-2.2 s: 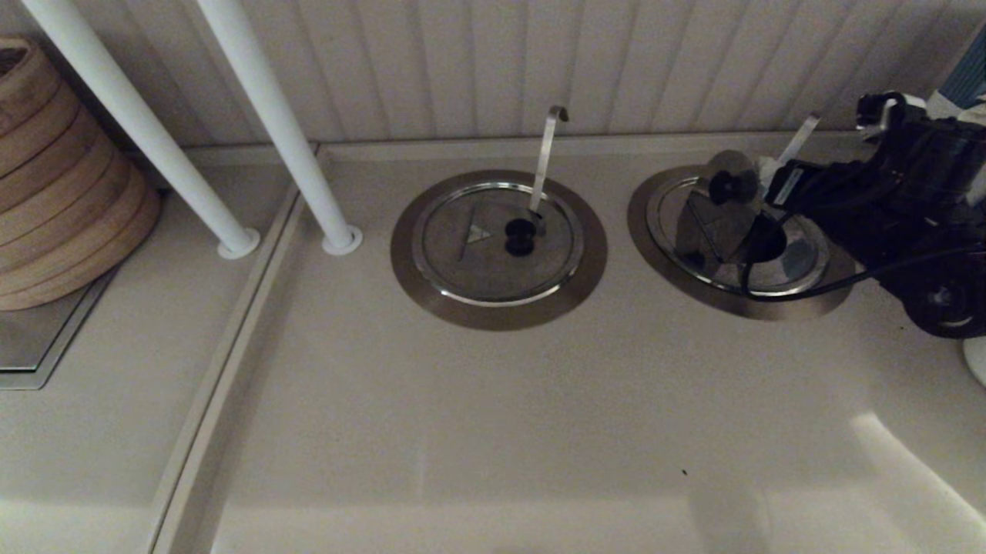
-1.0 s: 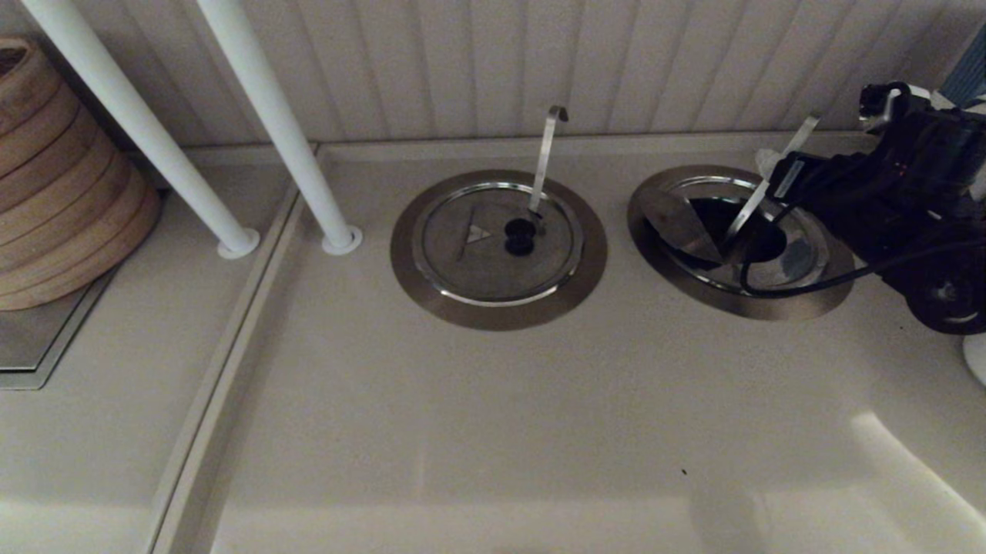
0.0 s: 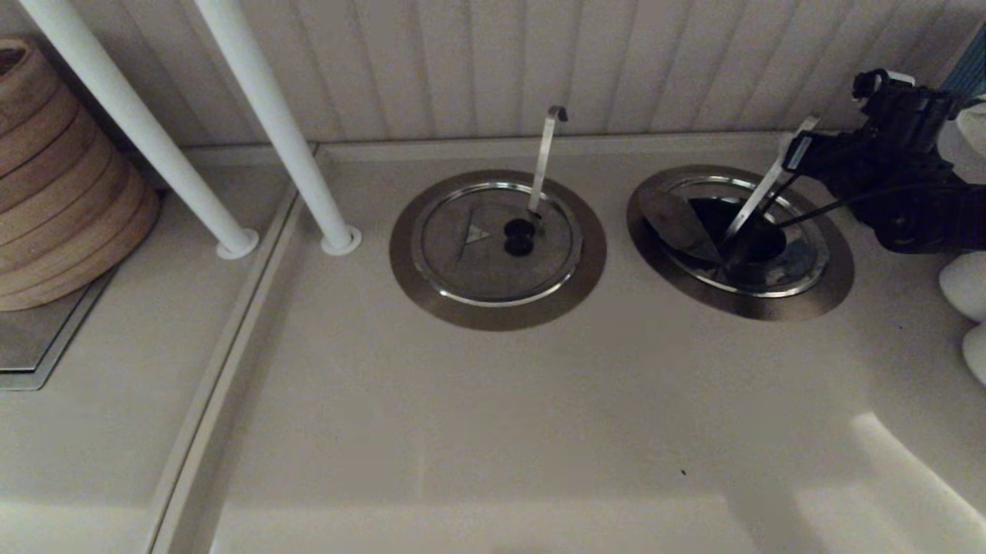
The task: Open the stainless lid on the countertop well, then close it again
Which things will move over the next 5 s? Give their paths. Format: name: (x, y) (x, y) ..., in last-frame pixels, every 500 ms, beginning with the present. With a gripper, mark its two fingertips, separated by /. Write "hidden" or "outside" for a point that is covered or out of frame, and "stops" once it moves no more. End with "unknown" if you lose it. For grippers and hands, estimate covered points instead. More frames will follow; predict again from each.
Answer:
steel ladle with hooked handle: (763, 191) (763, 191) (763, 191) (766, 191) (766, 190) (766, 188) (768, 175) (768, 169) (762, 178) (758, 185) (758, 186)
robot's right gripper: (780, 138)/(833, 150) (763, 144)/(812, 157) (757, 149)/(806, 162) (754, 154)/(802, 167) (763, 157)/(793, 165) (776, 160)/(778, 160) (780, 135)/(782, 135) (803, 101)/(805, 101) (783, 135)/(790, 136) (770, 140)/(820, 149) (760, 145)/(814, 157)

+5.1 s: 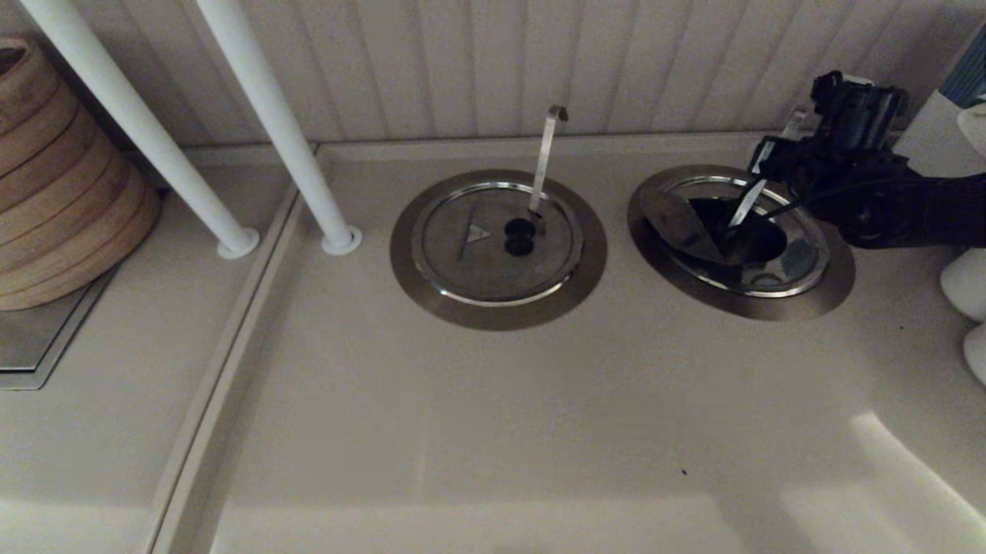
steel ladle with hooked handle: (758, 186) (758, 188) (757, 188) (764, 189) (773, 191) (768, 163) (781, 164) (790, 189) (782, 186) (782, 187) (791, 192)
robot's right gripper: (758, 146)/(811, 159) (750, 164)/(799, 178) (747, 172)/(792, 184) (772, 169)/(774, 170) (778, 160)/(781, 161) (786, 129)/(788, 129) (779, 128)/(781, 129) (793, 158)/(795, 158) (790, 141)/(792, 141) (774, 152)/(776, 152) (799, 154)/(801, 154)

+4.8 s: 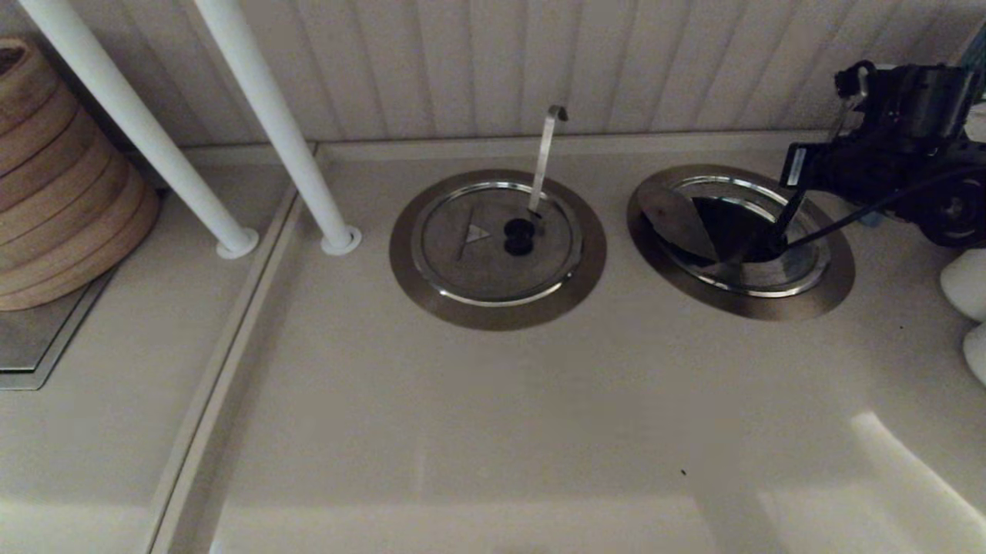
steel ladle with hooked handle: (798, 197) (780, 185) (772, 182) (781, 189) (780, 190) (771, 190) (766, 190) stops
robot's right gripper: (796, 157)/(798, 157) (792, 141)/(794, 141) (768, 147)/(770, 147) (792, 160)/(794, 160) (789, 155)/(790, 155) (767, 158)/(790, 162) (755, 149)/(807, 161) (766, 135)/(834, 148) (733, 151)/(812, 151) (681, 264)/(756, 220) (648, 264)/(723, 218)

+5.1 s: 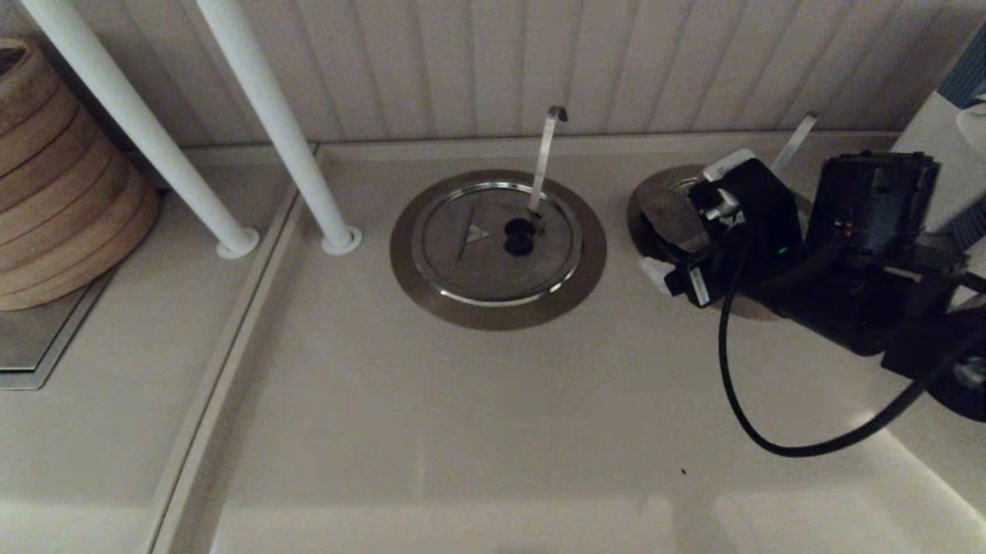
hinged stainless lid with black knob: (683, 225) (683, 225) (683, 223) (683, 221) (684, 219) (688, 216) (692, 213) (702, 213) (719, 221) (733, 234) (733, 234)
robot's right gripper: (645, 259)/(720, 215) (646, 234)/(725, 199) (647, 233)/(725, 199) (658, 226)/(736, 195) (673, 215)/(753, 185) (700, 193)/(787, 164) (721, 172)/(814, 143) (746, 166)/(843, 138) (777, 173)/(877, 142) (792, 184)/(892, 152) (779, 170)/(863, 164)

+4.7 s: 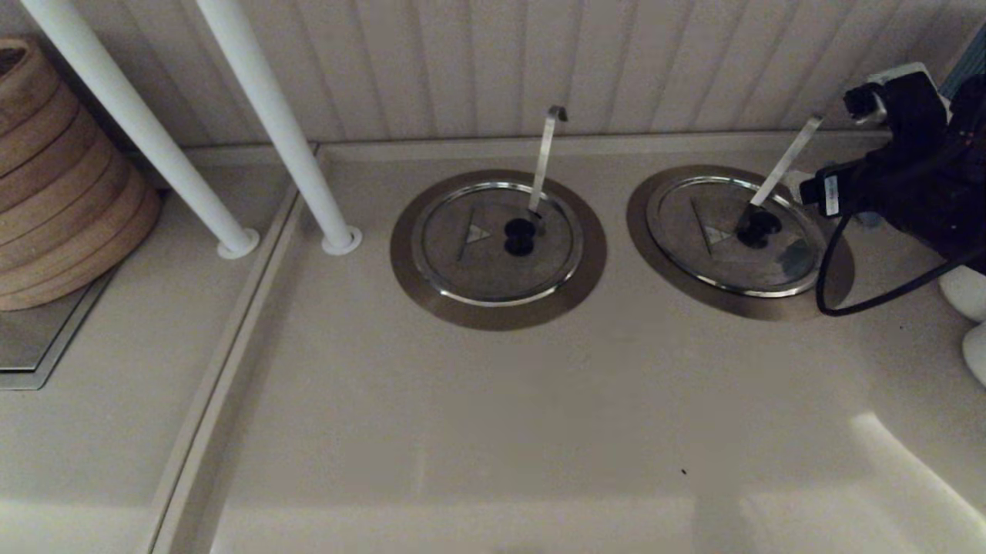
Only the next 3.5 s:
robot's right gripper: (791, 174)/(891, 148) (799, 162)/(863, 158) (904, 168)/(906, 167) outside outside outside outside outside

